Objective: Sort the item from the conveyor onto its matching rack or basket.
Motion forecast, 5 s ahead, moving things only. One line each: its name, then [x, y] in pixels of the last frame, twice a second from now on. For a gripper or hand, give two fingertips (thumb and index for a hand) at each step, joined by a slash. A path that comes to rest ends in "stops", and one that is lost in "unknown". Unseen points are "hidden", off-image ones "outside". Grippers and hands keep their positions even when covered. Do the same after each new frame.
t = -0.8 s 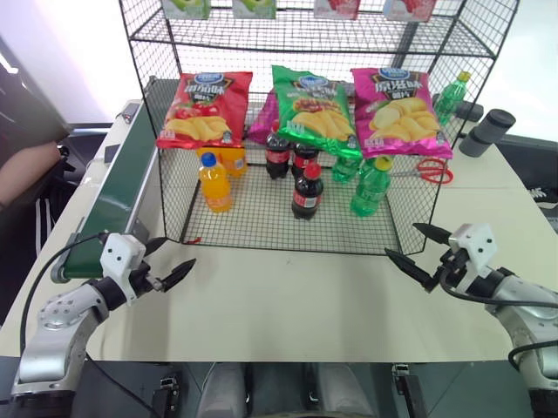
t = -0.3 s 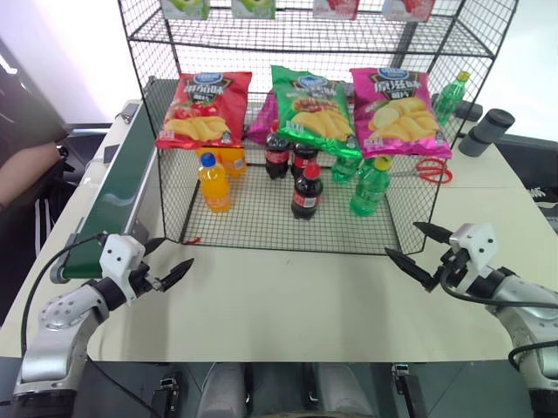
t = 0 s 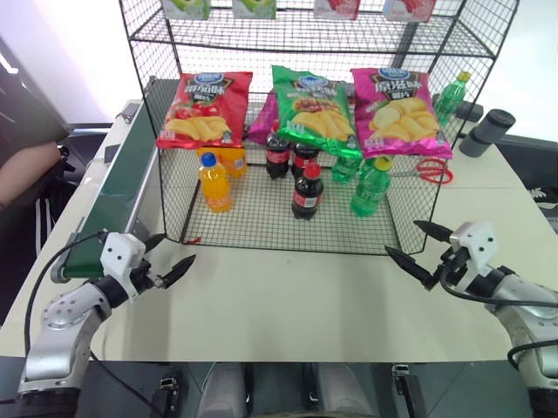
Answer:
red-capped cola bottle: [307, 192] [307, 192] [307, 192] [307, 192] [290, 205] [106, 161] [111, 79] [143, 75] [142, 90] [129, 108] [116, 133]
left gripper: [167, 233]/[196, 254] [173, 233]/[203, 254] [170, 233]/[201, 252] [168, 232]/[200, 250] [168, 231]/[200, 249] [170, 231]/[201, 248] [130, 227]/[167, 236] [94, 219]/[136, 219] [88, 216]/[131, 212] stops
right gripper: [413, 221]/[385, 246] [409, 222]/[378, 247] [405, 216]/[375, 240] [402, 214]/[373, 237] [399, 213]/[370, 236] [391, 211]/[363, 233] [382, 204]/[354, 227] [364, 203]/[338, 226] [349, 208]/[324, 232] [337, 214]/[314, 240] [331, 217]/[309, 245]
human hand: outside outside [247, 185]/[266, 203] [283, 168]/[307, 176] [285, 175]/[308, 181] [76, 112]/[100, 108] [88, 50]/[108, 43] [104, 33]/[130, 25] outside outside outside

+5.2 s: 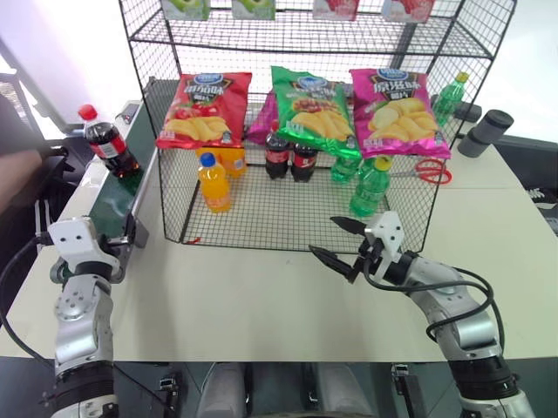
red-capped cola bottle: [111, 144] [94, 179] [93, 195] [112, 200] [190, 217] [268, 234] [303, 232] [316, 200] [304, 187] stops
left gripper: [87, 217]/[130, 212] [82, 218]/[123, 209] [82, 216]/[124, 210] [100, 209]/[148, 211] [185, 219]/[217, 238] [270, 229]/[285, 265] [292, 233]/[307, 272] [221, 220]/[248, 244] [220, 222]/[248, 245] [213, 223]/[240, 246] [201, 224]/[228, 246]
right gripper: [330, 218]/[308, 246] [326, 219]/[305, 248] [325, 222]/[304, 251] [320, 225]/[300, 254] [311, 222]/[288, 252] [302, 220]/[276, 251] [303, 212]/[276, 239] [320, 187]/[296, 198] [311, 175]/[286, 182] [340, 189]/[314, 202] [377, 206]/[351, 226]

